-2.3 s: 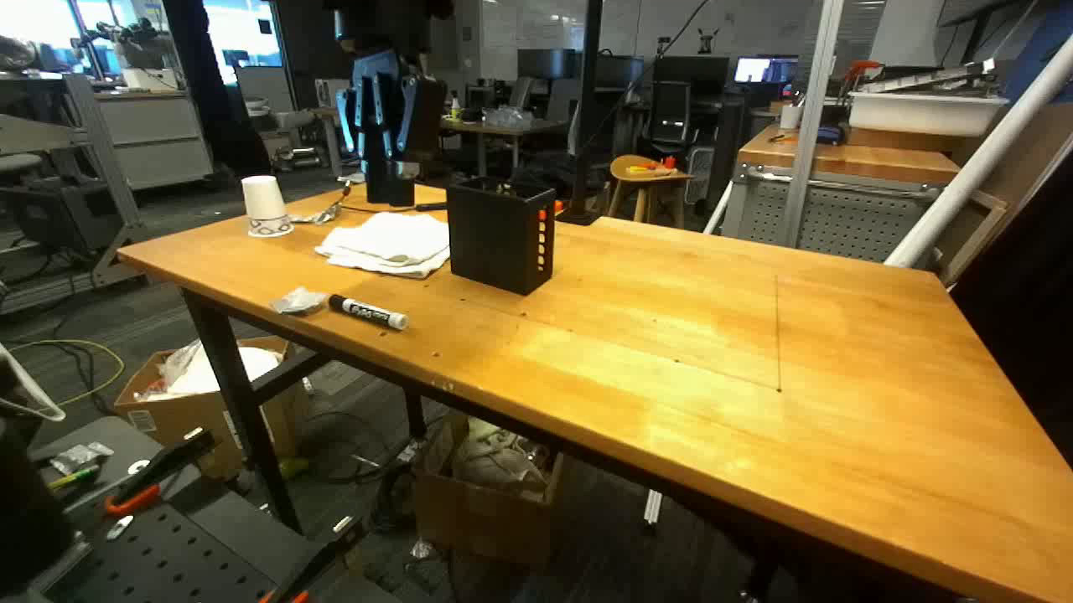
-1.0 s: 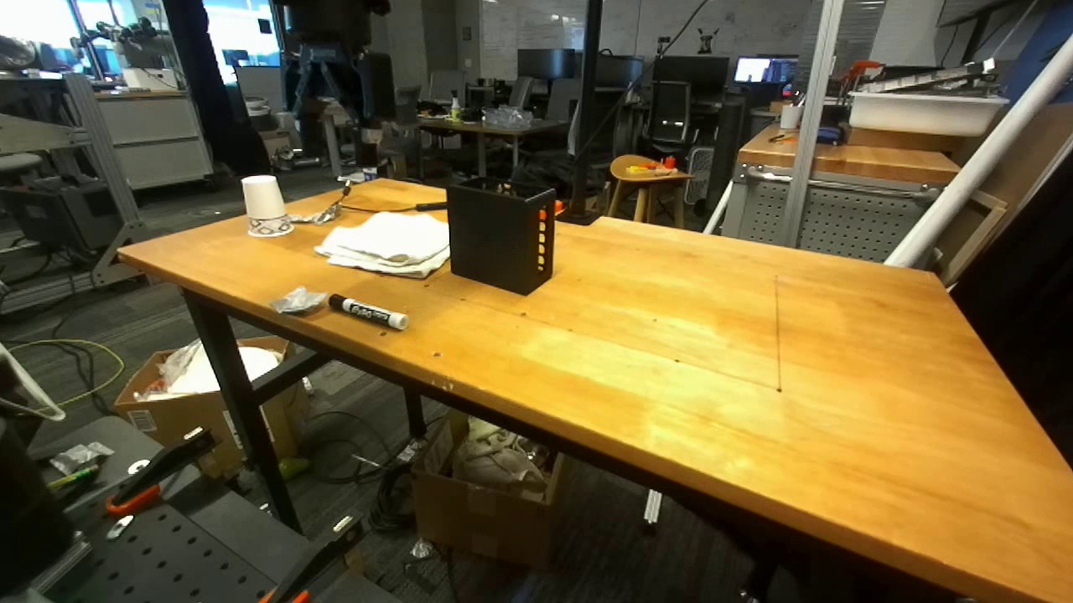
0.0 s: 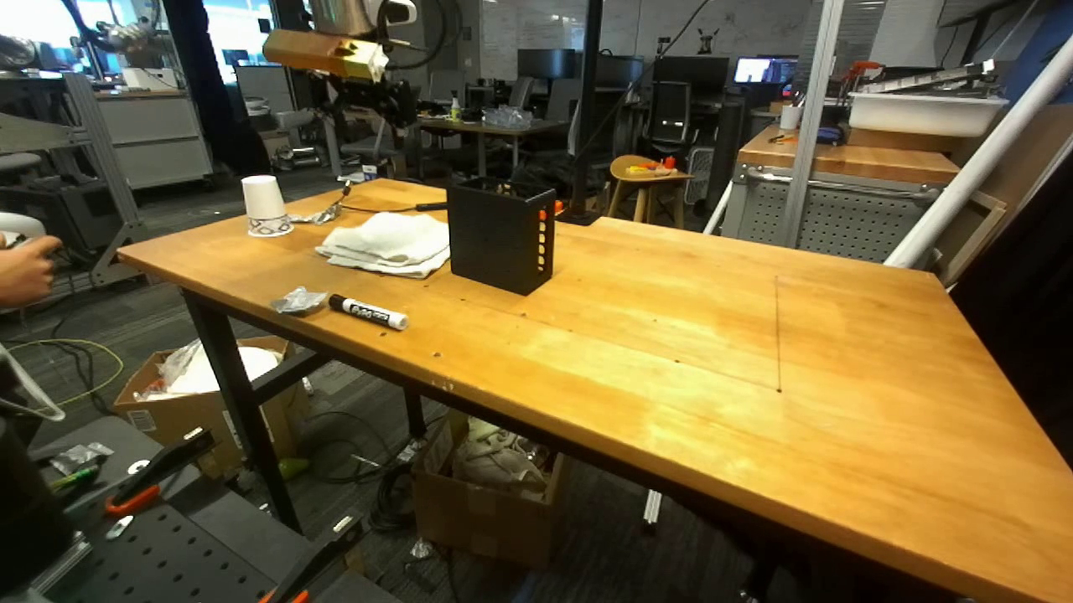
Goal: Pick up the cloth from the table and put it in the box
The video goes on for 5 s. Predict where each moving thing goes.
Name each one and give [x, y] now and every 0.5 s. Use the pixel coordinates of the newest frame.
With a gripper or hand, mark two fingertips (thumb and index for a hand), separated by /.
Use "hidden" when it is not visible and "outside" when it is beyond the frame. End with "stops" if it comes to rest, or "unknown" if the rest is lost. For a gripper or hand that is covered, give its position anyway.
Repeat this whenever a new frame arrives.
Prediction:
white cloth: [387, 245] [387, 245] [387, 248] [397, 238] [411, 213] [449, 153] [491, 142] [492, 178] [490, 197] [483, 202] [481, 202]
human hand: [59, 241]/[52, 266] [47, 303]/[33, 328] outside outside outside outside outside outside outside outside outside
gripper: [398, 147]/[347, 139] [424, 214]/[375, 212] [424, 251]/[381, 252] [409, 249]/[394, 248] [414, 198]/[408, 197] [458, 131]/[452, 130] [506, 123]/[500, 122] [508, 188]/[502, 188] [501, 211]/[495, 210] [489, 230]/[483, 229] [490, 228]/[472, 224]

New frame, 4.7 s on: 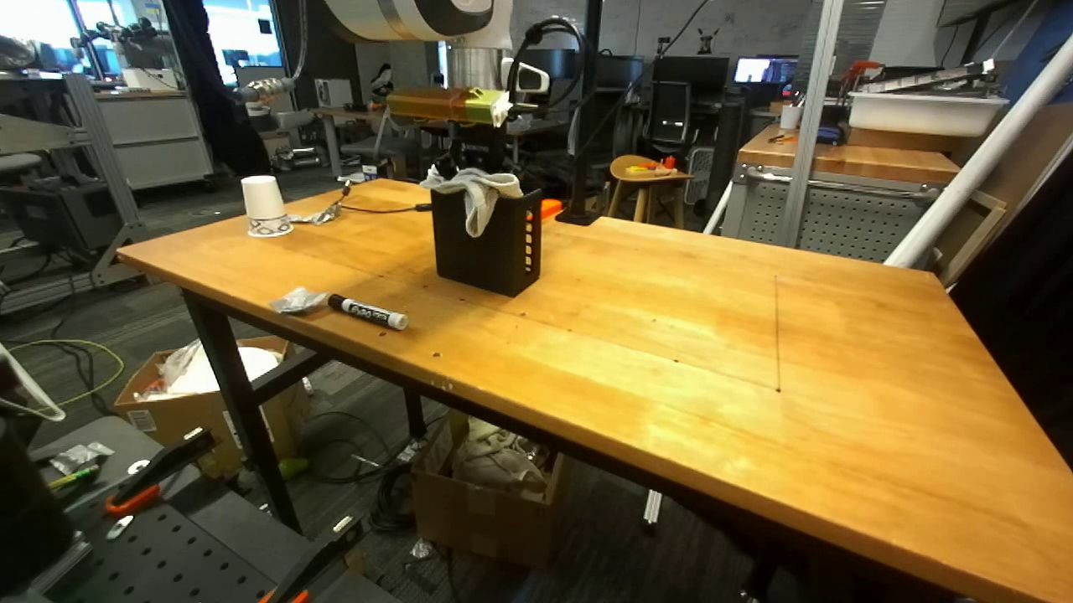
white cloth: [480, 204] [482, 199] [483, 198] [483, 198] [481, 199] [468, 201] [454, 202] [457, 212] stops
black perforated box: [486, 236] [492, 239] [495, 240] [494, 239] [491, 238] [476, 234] [460, 230] [458, 239] stops
gripper: [484, 232]/[478, 230] [505, 203]/[473, 196] [513, 139]/[470, 133] [495, 141]/[484, 140] [463, 200]/[463, 200] [461, 228]/[461, 228] [432, 246]/[432, 245] [439, 236]/[438, 236] [456, 181]/[456, 181] [470, 176]/[470, 176] [468, 197]/[467, 197]

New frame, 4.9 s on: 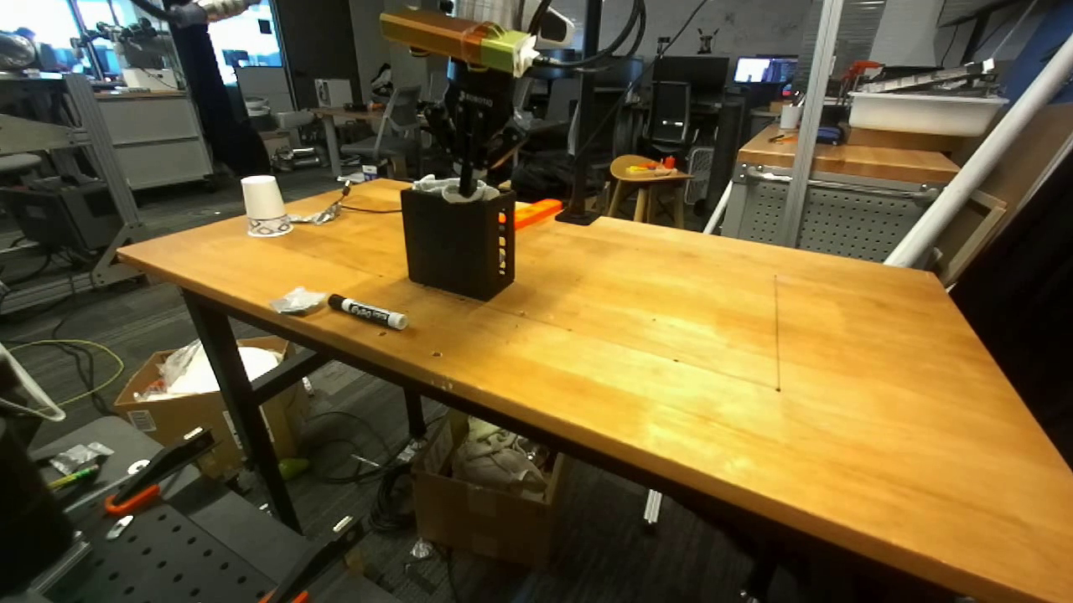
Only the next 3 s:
gripper: [469, 198]/[468, 197] [453, 191]/[452, 191] [450, 213]/[449, 213] [449, 248]/[448, 248] [444, 249]/[443, 249] [450, 213]/[450, 212] [474, 161]/[474, 161]

